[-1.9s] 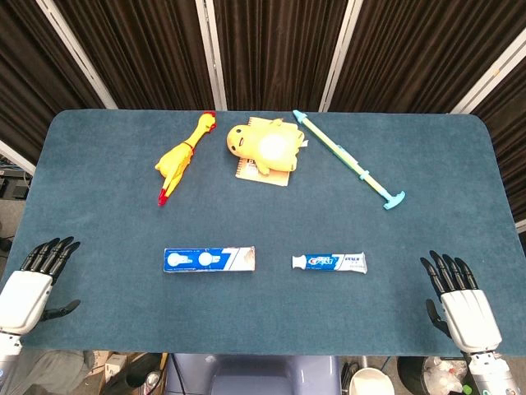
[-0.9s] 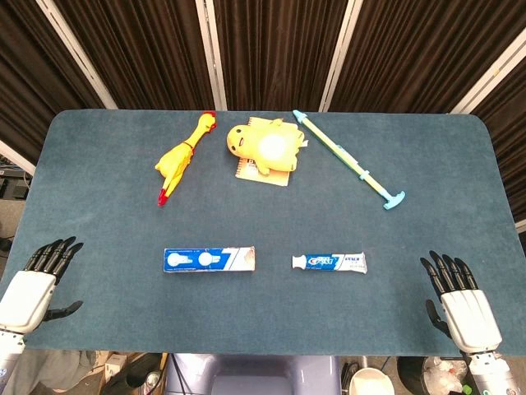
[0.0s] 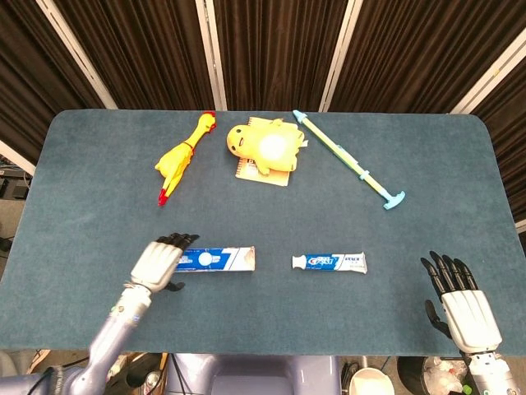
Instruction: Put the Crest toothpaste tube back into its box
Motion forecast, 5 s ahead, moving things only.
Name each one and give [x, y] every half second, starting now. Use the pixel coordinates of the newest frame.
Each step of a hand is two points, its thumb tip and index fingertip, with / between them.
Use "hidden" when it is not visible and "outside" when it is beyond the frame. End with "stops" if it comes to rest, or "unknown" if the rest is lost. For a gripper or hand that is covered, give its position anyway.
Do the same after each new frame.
blue and white toothpaste box: [210, 259] [208, 258] [202, 253] [186, 233] [178, 232] [173, 229] [173, 228] [176, 230] [192, 228] [217, 231] [225, 228]
Crest toothpaste tube: [330, 263] [330, 263] [330, 263] [330, 263] [330, 263] [330, 263] [330, 263] [322, 263] [324, 239] [324, 207] [321, 190]
left robot hand: [184, 285]/[200, 236] [198, 279]/[210, 239] [190, 268]/[197, 239] [172, 248]/[180, 220] [164, 249]/[172, 218] [161, 244]/[168, 215] [162, 244]/[168, 214] [165, 246]/[171, 217] [181, 244]/[186, 216] [207, 246]/[212, 218] [215, 241]/[220, 215]
right robot hand: [427, 300]/[421, 258] [427, 300]/[422, 258] [427, 301]/[422, 258] [409, 286]/[399, 247] [359, 282]/[344, 248] [351, 274]/[339, 244] [358, 272]/[349, 251] [349, 269]/[341, 250] [349, 246]/[342, 227] [351, 215]/[343, 196] [352, 199]/[343, 178]

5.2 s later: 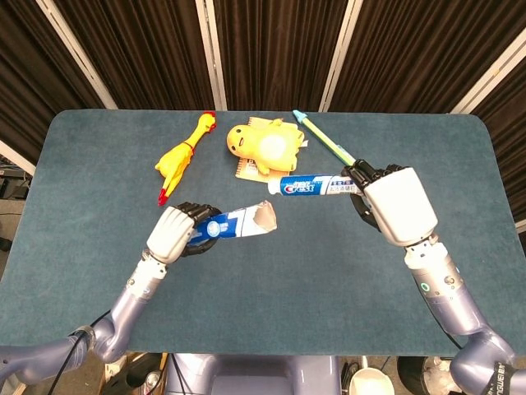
blue and white toothpaste box: [226, 225] [212, 218] [216, 214] [230, 215] [237, 215] [236, 216] [228, 212] [239, 212] [251, 212] [274, 214] [296, 212]
Crest toothpaste tube: [320, 185] [320, 186] [316, 193] [313, 198] [315, 196] [317, 197] [321, 197] [317, 198] [318, 203] [317, 206] [323, 203]
left robot hand: [217, 239]/[221, 212] [203, 231]/[207, 205] [208, 228]/[211, 202] [223, 230]/[224, 203] [231, 230]/[231, 203] [228, 230]/[229, 204] [220, 227]/[222, 201] [231, 226]/[233, 200] [242, 226]/[246, 199] [265, 228]/[271, 199] [290, 225]/[296, 196]
right robot hand: [352, 193]/[343, 172] [352, 195]/[343, 173] [349, 201]/[339, 179] [345, 207]/[336, 185] [347, 206]/[337, 186] [349, 206]/[339, 184] [353, 206]/[344, 184] [348, 206]/[338, 185] [347, 210]/[337, 189] [346, 211]/[336, 190] [353, 203]/[341, 182]

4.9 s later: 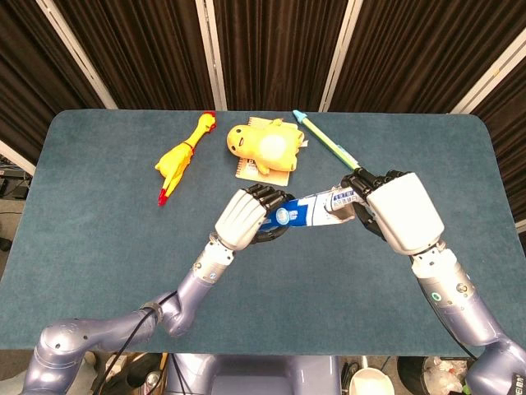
blue and white toothpaste box: [295, 213] [300, 207] [294, 202] [297, 203] [311, 207] [293, 209] [248, 211] [204, 203] [202, 209] [155, 197] [169, 179]
Crest toothpaste tube: [323, 203] [321, 202] [322, 197] [321, 199] [330, 203] [319, 206] [286, 211] [230, 200] [228, 207] [174, 194] [181, 171]
left robot hand: [288, 226]/[294, 197] [297, 222]/[302, 191] [293, 218]/[295, 186] [292, 220]/[296, 188] [293, 221]/[298, 193] [276, 224]/[279, 193] [233, 230]/[231, 195] [193, 223]/[184, 188] [192, 230]/[181, 196] [158, 223]/[143, 177] [163, 206]/[150, 175]
right robot hand: [353, 202]/[342, 182] [351, 203]/[338, 180] [354, 201]/[330, 155] [348, 201]/[329, 153] [353, 197]/[337, 151] [365, 193]/[354, 144] [390, 180]/[387, 125] [376, 185]/[369, 132] [374, 188]/[366, 137] [372, 191]/[362, 140] [367, 193]/[357, 142]

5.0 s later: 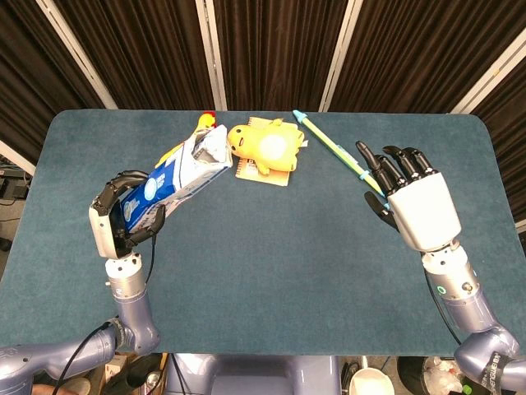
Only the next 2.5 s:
blue and white toothpaste box: [169, 179] [191, 196] [204, 222] [212, 242] [214, 258] [214, 266]
Crest toothpaste tube: [181, 171] [201, 190] [213, 218] [220, 240] [221, 256] [221, 265]
left robot hand: [163, 206]/[150, 175] [181, 217]/[173, 191] [193, 239]/[190, 216] [201, 256]/[200, 236] [203, 270]/[204, 249] [202, 279]/[201, 242]

